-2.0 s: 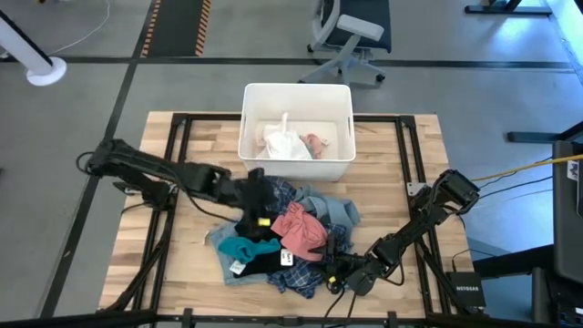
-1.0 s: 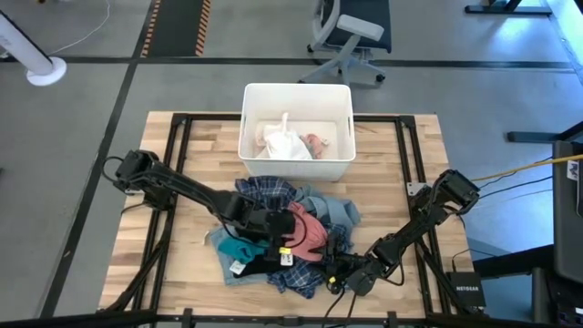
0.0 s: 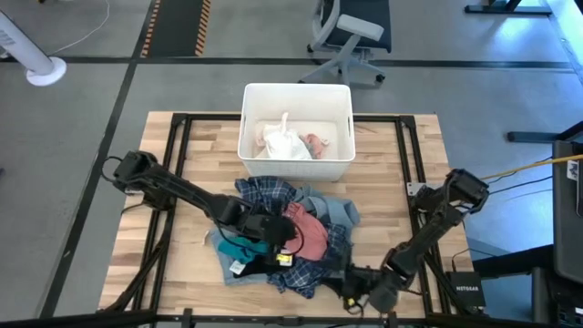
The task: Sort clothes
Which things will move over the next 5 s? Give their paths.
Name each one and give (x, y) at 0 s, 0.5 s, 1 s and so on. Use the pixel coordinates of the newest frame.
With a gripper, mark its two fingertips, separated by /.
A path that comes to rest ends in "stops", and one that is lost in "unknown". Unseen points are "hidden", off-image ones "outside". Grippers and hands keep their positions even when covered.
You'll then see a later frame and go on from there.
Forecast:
pink cloth: (303, 232) (294, 206) (280, 151) (274, 117) (276, 127) (277, 141) (273, 145) stops
robot's left gripper: (297, 234)/(297, 234) (294, 185)/(294, 185) (275, 109)/(275, 109) (258, 69)/(258, 70) (268, 98)/(270, 100) (263, 124)/(267, 135) (257, 155)/(259, 167) (262, 211)/(261, 222) (264, 234)/(262, 244) (269, 243)/(267, 253) (284, 230)/(283, 240)
robot's right gripper: (317, 280)/(317, 266) (322, 273)/(324, 259) stops

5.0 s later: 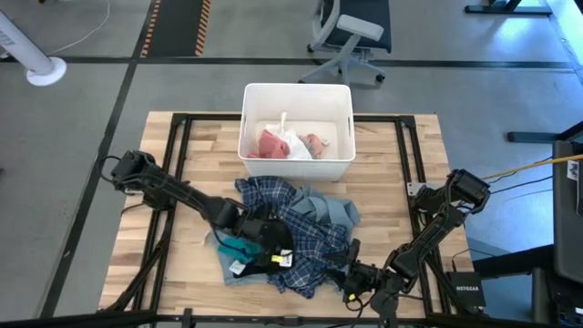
black garment with white tag: (262, 241) (263, 242) (264, 243) (270, 244) (286, 201) (283, 164) (271, 112) (267, 117) (266, 138) stops
teal sock with white tag: (237, 250) (237, 250) (237, 250) (236, 254) (236, 272) stops
robot's left gripper: (284, 230)/(283, 240) (284, 227)/(282, 236) (283, 232)/(283, 234) (283, 226)/(283, 226) (284, 184)/(284, 184) (275, 134)/(275, 135) (263, 87)/(264, 88) (258, 86)/(261, 90) (255, 95)/(264, 106) stops

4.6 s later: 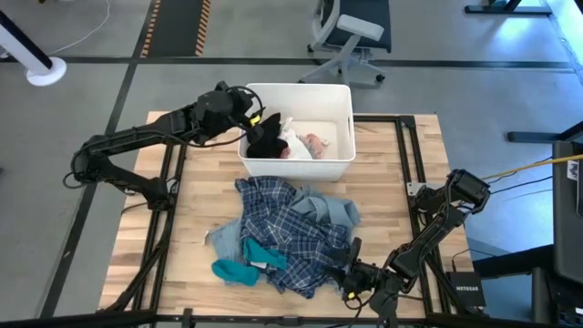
robot's left gripper: (254, 96)/(264, 107) (255, 96)/(264, 107) (255, 96)/(264, 107) (255, 96)/(264, 107) (255, 95)/(264, 106) (262, 107)/(270, 117) (272, 159)/(274, 173) (260, 217)/(257, 232) (263, 239)/(260, 254) (265, 250)/(261, 264) (266, 251)/(264, 258)

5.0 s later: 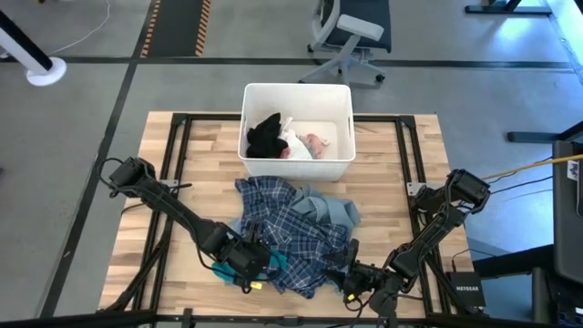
teal sock: (264, 255) (268, 210) (272, 164) (269, 136) (265, 109) (265, 112) (267, 124) (269, 136) stops
robot's left gripper: (266, 251)/(264, 258) (270, 236)/(270, 237) (270, 162)/(270, 162) (259, 112)/(259, 112) (255, 105)/(256, 106) (257, 106)/(260, 109) (257, 110)/(263, 121) (247, 156)/(249, 168) (259, 168)/(258, 183) (258, 170)/(257, 185) (252, 202)/(251, 215)

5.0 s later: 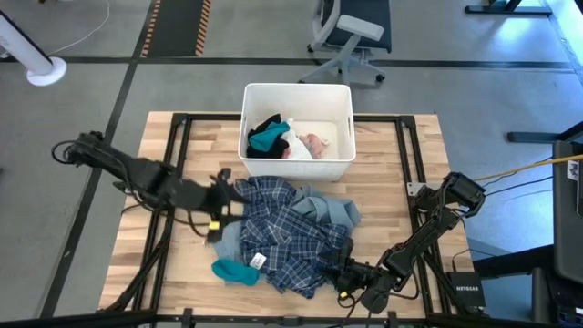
teal sock with white tag: (236, 272) (236, 272) (236, 272) (237, 272) (247, 259) (268, 205) (268, 159) (263, 142) stops
robot's left gripper: (252, 202)/(251, 215) (238, 236)/(237, 247) (241, 256)/(239, 267) (245, 263)/(243, 272) (245, 269)/(244, 270) (270, 202)/(270, 203) (270, 132)/(271, 133) (260, 112)/(266, 117) (261, 147)/(266, 158) (253, 206)/(253, 219) (258, 209)/(258, 223)
robot's right gripper: (317, 268)/(318, 255) (317, 268)/(317, 255) (317, 268)/(317, 255) (317, 268)/(317, 255) (317, 267)/(318, 254) (317, 267)/(318, 254) (317, 269)/(317, 255) (317, 268)/(318, 255) (317, 269)/(318, 256) (318, 277)/(314, 266) (317, 280)/(309, 268)

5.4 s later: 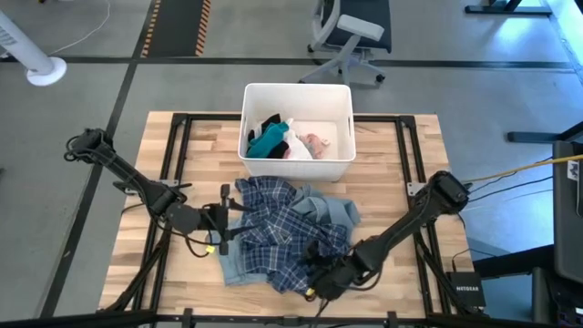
blue plaid shirt: (291, 236) (288, 235) (286, 232) (285, 218) (291, 180) (297, 151) (295, 167) (294, 178) stops
robot's right gripper: (307, 274)/(300, 262) (300, 252)/(293, 241) (293, 237)/(292, 235) (296, 195)/(296, 195) (314, 119)/(314, 118) (328, 57)/(328, 56) (306, 96)/(307, 94) (307, 94)/(311, 81) (321, 132)/(323, 111) (343, 208)/(341, 190) (353, 240)/(355, 223)

